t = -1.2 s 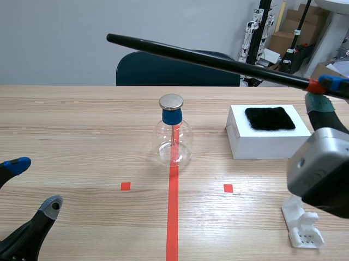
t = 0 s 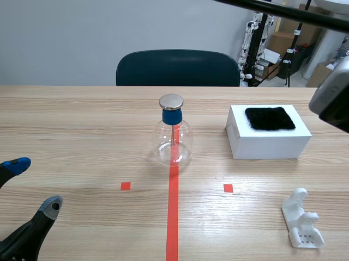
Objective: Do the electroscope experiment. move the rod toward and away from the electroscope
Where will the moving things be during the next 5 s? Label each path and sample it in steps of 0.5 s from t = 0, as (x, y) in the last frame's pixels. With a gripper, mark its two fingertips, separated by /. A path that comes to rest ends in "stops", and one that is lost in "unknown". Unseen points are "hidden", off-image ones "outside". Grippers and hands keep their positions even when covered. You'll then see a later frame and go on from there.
black rod with red tape band: (292, 14) (256, 47) (240, 71) (241, 62) (249, 59) (260, 71) (260, 98) (249, 111) (245, 117) stops
robot's right gripper: outside (326, 43)/(330, 35) (294, 69)/(295, 62) (295, 66)/(296, 59) (347, 8)/outside outside outside (344, 137)/outside (339, 140)/(348, 131) stops

